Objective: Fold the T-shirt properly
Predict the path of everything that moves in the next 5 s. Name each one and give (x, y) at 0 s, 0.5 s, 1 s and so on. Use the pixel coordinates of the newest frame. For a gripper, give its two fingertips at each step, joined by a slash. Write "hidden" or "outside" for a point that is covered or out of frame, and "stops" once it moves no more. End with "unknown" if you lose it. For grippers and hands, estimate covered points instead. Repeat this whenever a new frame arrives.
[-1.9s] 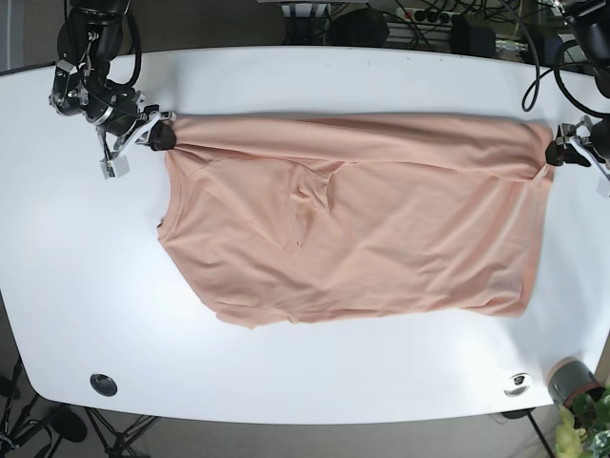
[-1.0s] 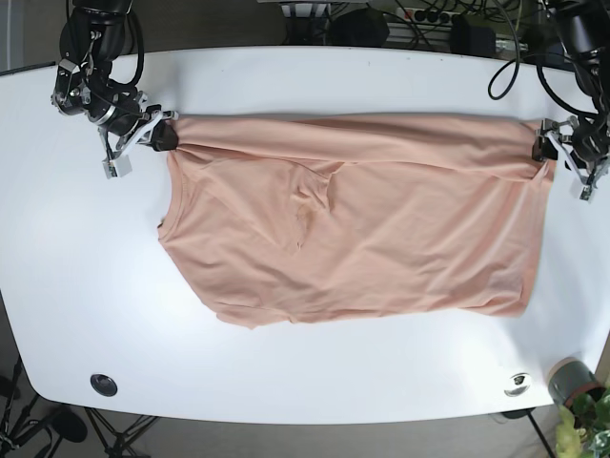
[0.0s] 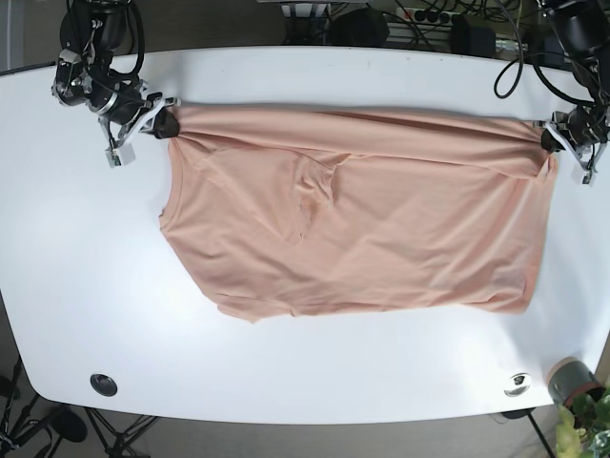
peach T-shirt: (357, 208) (354, 183) (351, 168) (350, 162) stops
robot's left gripper: (549, 149)/(547, 149) (554, 121)/(552, 120) (558, 103)/(553, 102) (567, 107)/(547, 102) (560, 143)/(538, 136) (566, 183)/(543, 175) (566, 180)/(543, 173) (564, 171)/(541, 165) (564, 172)/(541, 165) (563, 170)/(541, 165) (561, 224)/(534, 219)
robot's right gripper: (172, 130)/(170, 130) (165, 100)/(163, 100) (158, 89)/(156, 89) (175, 93)/(135, 99) (171, 154)/(135, 159) (161, 225)/(129, 222) (176, 287)/(145, 281) (202, 280)/(170, 277) (227, 276)/(199, 274) (236, 264)/(225, 264) (229, 264)/(228, 264)

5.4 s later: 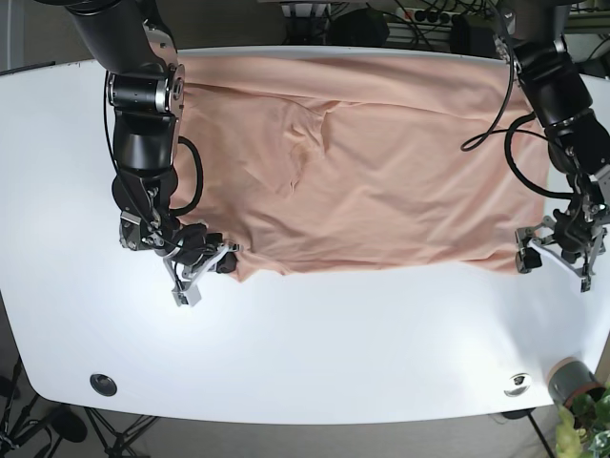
peach T-shirt: (350, 161) (350, 161) (350, 161) (350, 161) (350, 161) (349, 165) (345, 177) (343, 187) (343, 176) (346, 156) (350, 150)
robot's left gripper: (564, 267)/(524, 275) (553, 269)/(515, 279) (532, 266)/(498, 271) (532, 261)/(499, 266) (520, 261)/(517, 262) (526, 271)/(525, 271) (526, 274)/(525, 274) (535, 274)/(534, 274) (533, 251)/(532, 251) (531, 211)/(530, 211) (530, 184)/(529, 184)
robot's right gripper: (230, 264)/(229, 264) (229, 263)/(228, 263) (230, 263)/(229, 263) (229, 263)/(228, 263) (229, 263)/(228, 263) (215, 271)/(214, 271) (206, 291)/(205, 291) (203, 307)/(202, 307) (200, 281)/(199, 282) (203, 232)/(202, 233) (212, 185)/(211, 186)

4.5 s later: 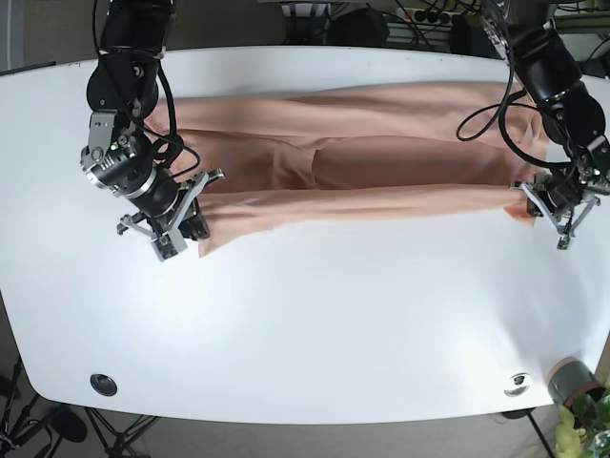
peach T-shirt: (346, 156) (350, 150) (348, 137) (348, 131) (347, 131) (346, 131) (345, 131) (343, 135) stops
robot's left gripper: (531, 211)/(530, 211) (530, 184)/(529, 184) (532, 170)/(531, 170) (534, 158)/(529, 156) (548, 169)/(523, 160) (525, 189)/(499, 177) (524, 161)/(500, 152) (524, 163)/(500, 155) stops
robot's right gripper: (203, 232)/(202, 233) (212, 185)/(211, 186) (199, 165)/(198, 166) (201, 150)/(200, 150) (218, 152)/(181, 164) (208, 204)/(170, 212) (208, 201)/(176, 203) (161, 196)/(130, 194) (173, 216)/(137, 219) (164, 211)/(128, 213) (167, 201)/(148, 201)

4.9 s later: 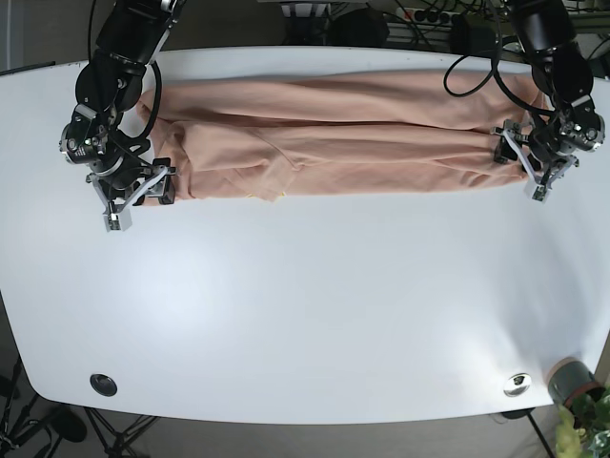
robot's left gripper: (520, 165)/(496, 156) (521, 165)/(497, 156) (520, 165)/(496, 156) (519, 165)/(495, 157) (519, 170)/(495, 161) (519, 171)/(495, 162) (520, 171)/(496, 162) (521, 171)/(497, 162) (524, 172)/(500, 163) (524, 172)/(500, 163) (547, 188)/(521, 179)
robot's right gripper: (170, 201)/(143, 201) (157, 200)/(156, 200) (133, 197)/(132, 197) (134, 195)/(111, 190) (190, 177)/(163, 181) (214, 154)/(187, 159) (200, 157)/(194, 158) (203, 142)/(203, 142) (187, 127)/(187, 127) (191, 106)/(171, 109) (200, 112)/(171, 119)

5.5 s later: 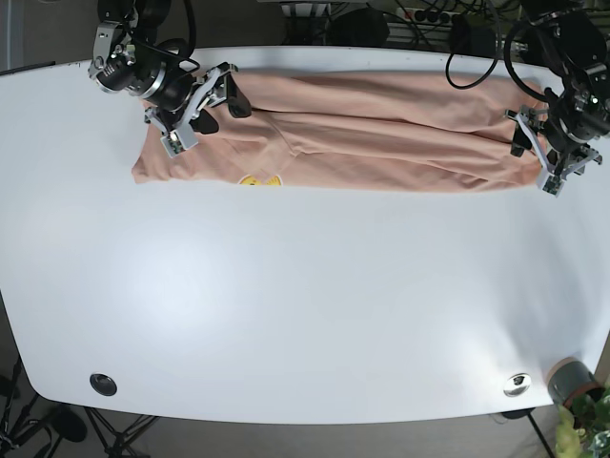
peach T-shirt: (342, 130) (342, 130) (341, 147) (340, 161) stops
robot's left gripper: (537, 164)/(510, 151) (520, 137)/(495, 126) (516, 158)/(495, 150) (533, 168)/(506, 157) (572, 180)/(545, 175) (561, 164)/(532, 166) (569, 179)/(540, 181) (575, 172)/(548, 175) (567, 173)/(540, 177) (561, 179)/(535, 184) (551, 170)/(526, 175)
robot's right gripper: (247, 116)/(218, 129) (237, 115)/(207, 126) (228, 157)/(202, 166) (210, 177)/(184, 184) (211, 168)/(183, 177) (217, 163)/(188, 176) (236, 142)/(209, 155) (237, 148)/(210, 159) stops

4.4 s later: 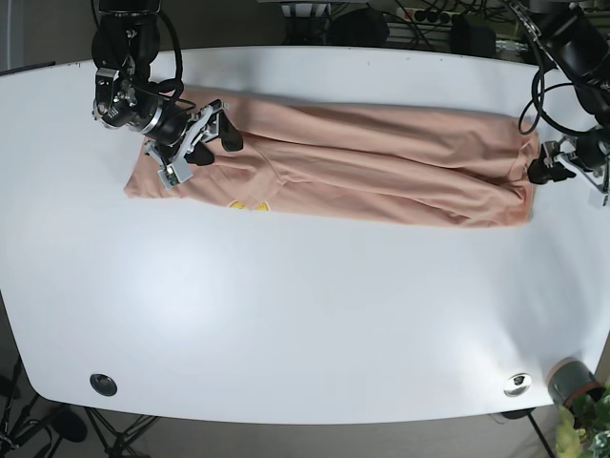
peach T-shirt: (339, 157) (339, 157) (339, 157) (339, 157) (339, 157) (339, 157) (339, 155) (338, 154) (338, 155) (331, 157) (319, 158)
robot's left gripper: (561, 177)/(534, 181) (555, 170)/(530, 176) (546, 180)/(522, 186) (544, 181)/(521, 188) (530, 186)/(506, 191) (519, 182)/(511, 183) (514, 182)/(512, 182) (517, 179)/(515, 179) (516, 174)/(514, 174) (492, 190)/(490, 189) (431, 191)/(429, 190)
robot's right gripper: (237, 148)/(210, 159) (237, 148)/(210, 159) (237, 148)/(210, 159) (237, 148)/(211, 159) (237, 148)/(211, 159) (237, 148)/(211, 159) (237, 148)/(210, 159) (204, 166)/(179, 172) (205, 160)/(180, 163) (208, 163)/(183, 167) (208, 165)/(183, 168)

